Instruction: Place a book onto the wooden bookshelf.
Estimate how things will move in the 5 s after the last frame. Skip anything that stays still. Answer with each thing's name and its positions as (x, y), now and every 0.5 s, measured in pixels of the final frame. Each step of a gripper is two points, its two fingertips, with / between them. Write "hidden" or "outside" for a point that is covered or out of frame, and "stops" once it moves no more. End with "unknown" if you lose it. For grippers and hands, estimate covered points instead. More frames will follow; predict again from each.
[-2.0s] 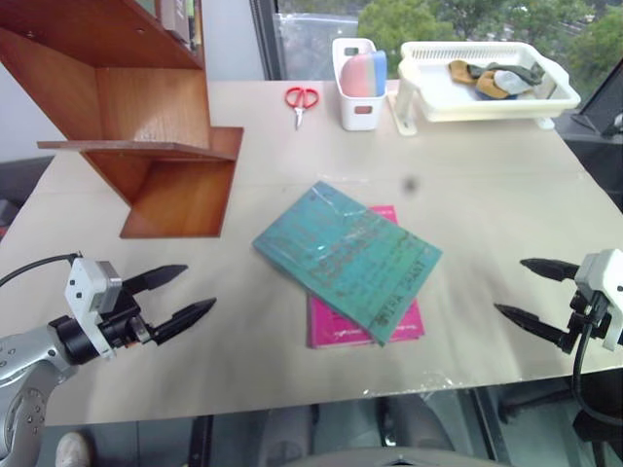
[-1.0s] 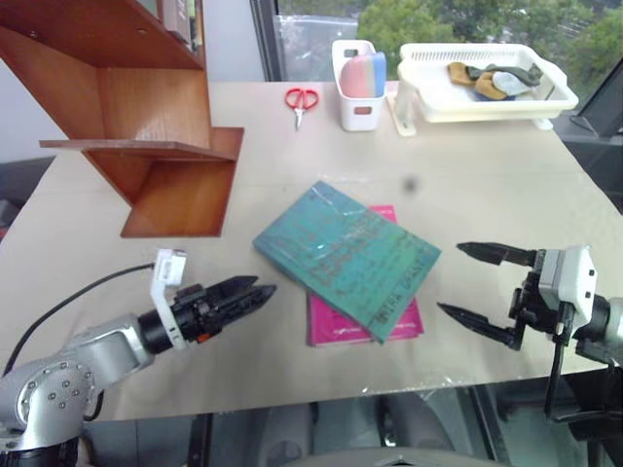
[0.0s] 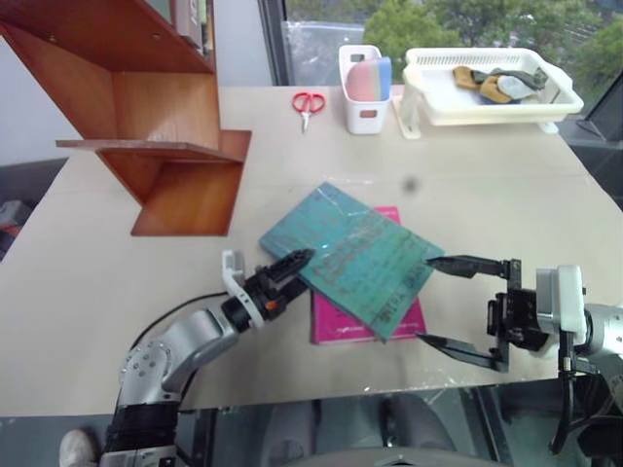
teal hardcover book: (352, 256) (346, 242) (338, 224) (306, 133) (234, 78) (163, 85) (168, 80) (150, 71) (114, 78) (88, 89) (63, 100)
left gripper: (317, 272)/(315, 251) (308, 258)/(306, 241) (295, 241)/(294, 229) (278, 140)/(276, 119) (200, 78)/(202, 47) (122, 95)/(127, 58) (121, 91)/(124, 47) (100, 81)/(104, 35) (64, 88)/(70, 41) outside outside
right gripper: (425, 262)/(415, 335) (425, 255)/(412, 325) (421, 248)/(405, 318) (416, 229)/(398, 295) (403, 213)/(386, 276) (391, 195)/(374, 258) (387, 197)/(371, 258) (386, 200)/(371, 261) (383, 200)/(369, 261) (370, 197)/(357, 259) (357, 194)/(345, 257)

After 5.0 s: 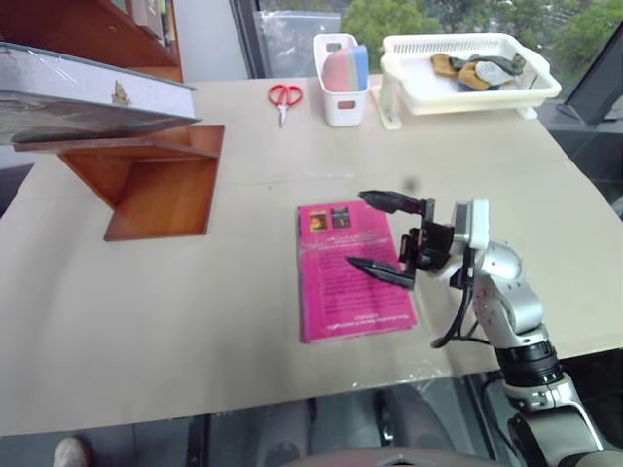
teal hardcover book: (63, 100) (90, 103) (110, 110) (124, 116) (132, 118) (140, 120) (142, 121) (142, 121) (142, 121) (142, 121) (131, 120)
left gripper: outside outside outside (69, 145)/(77, 98) (76, 150)/(83, 97) (84, 155)/(88, 96) (95, 150)/(93, 80) (115, 142)/(98, 62) (161, 138)/(125, 51) (257, 134)/(281, 122) (272, 112)/(305, 120)
right gripper: (357, 194)/(345, 257) (361, 196)/(347, 258) (366, 196)/(350, 258) (369, 196)/(352, 258) (372, 196)/(356, 258) (375, 196)/(359, 258) (382, 189)/(365, 252) (391, 176)/(373, 239) (404, 154)/(384, 217) (423, 131)/(395, 193) (429, 121)/(397, 180)

